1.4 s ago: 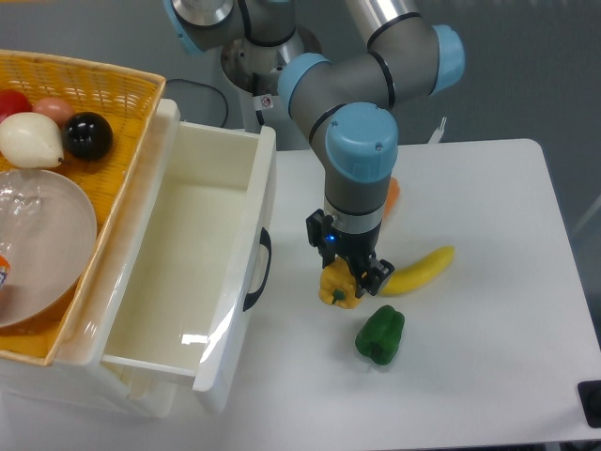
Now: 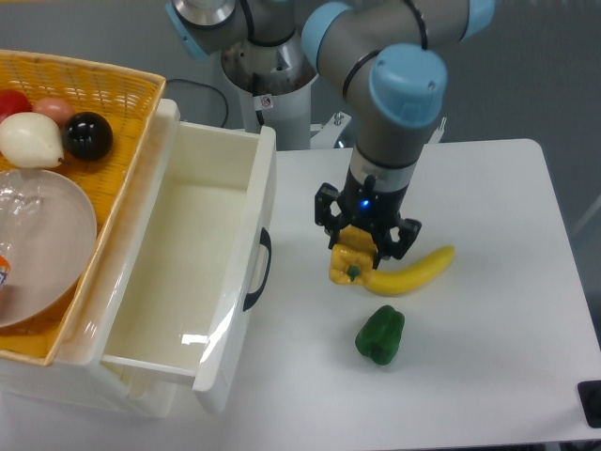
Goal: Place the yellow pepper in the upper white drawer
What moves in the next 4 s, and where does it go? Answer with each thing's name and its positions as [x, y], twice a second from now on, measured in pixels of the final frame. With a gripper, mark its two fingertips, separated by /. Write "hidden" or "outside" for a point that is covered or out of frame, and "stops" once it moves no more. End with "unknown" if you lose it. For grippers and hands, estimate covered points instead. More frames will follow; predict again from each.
yellow pepper: [353, 256] [341, 243] [303, 232] [247, 225] [218, 226] [203, 227] [188, 241] [166, 266] [152, 282]
gripper: [366, 257]/[352, 252] [351, 245]/[336, 240] [327, 223]/[310, 219] [255, 226]/[238, 222] [220, 229]/[203, 223] [212, 229]/[194, 223] [222, 237]/[184, 222] [236, 240]/[173, 217] [273, 235]/[212, 208]

